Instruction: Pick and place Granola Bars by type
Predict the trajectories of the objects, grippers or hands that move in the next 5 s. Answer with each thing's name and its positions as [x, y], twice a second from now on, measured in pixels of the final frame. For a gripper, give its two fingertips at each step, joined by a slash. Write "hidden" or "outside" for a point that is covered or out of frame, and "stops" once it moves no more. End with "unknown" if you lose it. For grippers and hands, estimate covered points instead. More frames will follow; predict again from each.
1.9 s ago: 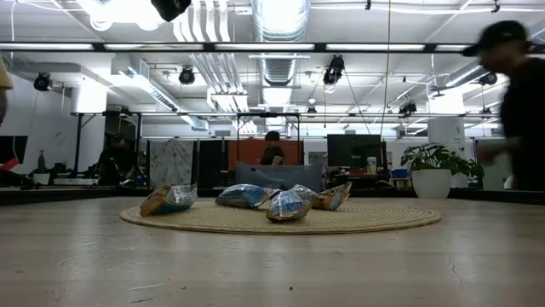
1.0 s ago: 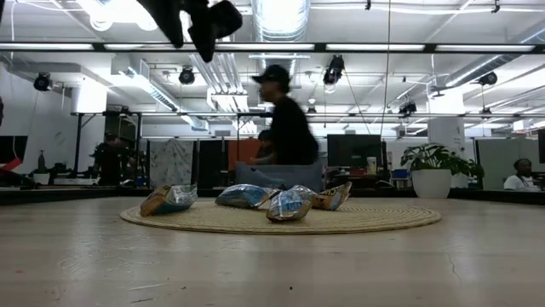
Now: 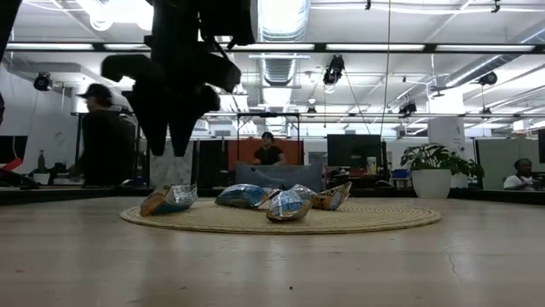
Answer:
blue and orange granola bar: [169, 200] [169, 200] [170, 200] [169, 200] [168, 200] [183, 183] [244, 99] [326, 3] hidden hidden hidden
robot's left gripper: [179, 152]/[160, 151] [180, 152]/[200, 148] [172, 183]/[202, 179] [166, 196]/[188, 195] [173, 196]/[184, 196] [187, 188]/[191, 188] [252, 106]/[255, 104] outside outside outside outside

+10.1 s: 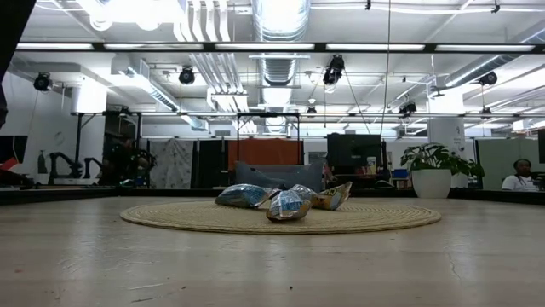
robot's left gripper: outside outside outside outside outside outside outside outside outside outside [225, 19]/[225, 7]

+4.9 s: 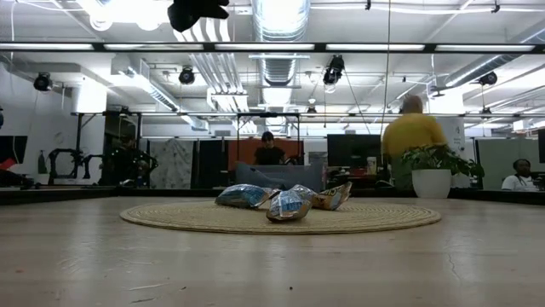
orange and silver granola bar: [322, 197] [322, 197] [322, 197] [322, 197] [322, 197] [323, 197] [325, 196] [326, 196] [347, 129] [387, 28] hidden
robot's left gripper: [226, 15]/[226, 5] [224, 25]/[224, 13] [209, 38]/[209, 27] [193, 32]/[192, 22] [164, 26]/[163, 24] [158, 21]/[158, 20] stops
robot's right gripper: outside outside [345, 59]/[358, 75] [302, 127]/[326, 138] [286, 164]/[310, 169] [290, 175]/[313, 178] [296, 201]/[317, 202] [304, 201]/[310, 201] [312, 179]/[314, 179] [375, 38]/[374, 40] outside

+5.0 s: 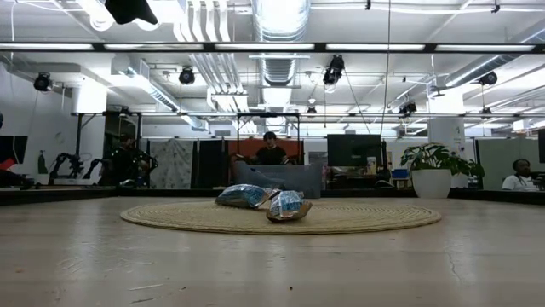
robot's left gripper: [155, 22]/[155, 22] [156, 22]/[156, 22] [158, 22]/[158, 22] [161, 23]/[161, 23] [162, 24]/[162, 24] [164, 27]/[164, 27] [167, 32]/[167, 32] stops
robot's right gripper: outside outside outside outside outside outside outside outside outside outside outside/[482, 4]

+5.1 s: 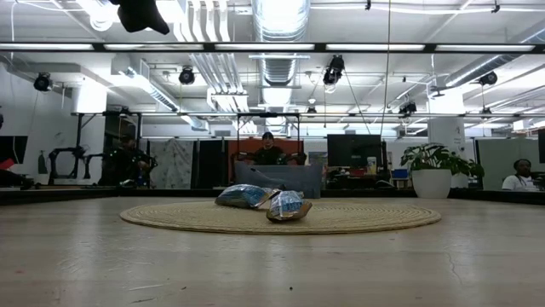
blue and silver granola bar: [245, 196] [245, 196] [245, 196] [245, 196] [245, 196] [245, 196] [245, 196] [245, 196] [241, 196] [252, 172] [268, 67]
robot's left gripper: [167, 32]/[167, 32] [174, 26]/[174, 26] [179, 12]/[179, 12] [195, 2]/outside [207, 57]/[200, 51] [233, 101]/[219, 100] [244, 140]/[227, 140] [241, 179]/[223, 179] [234, 202]/[219, 205] [237, 185]/[233, 186] [256, 88]/[254, 88]

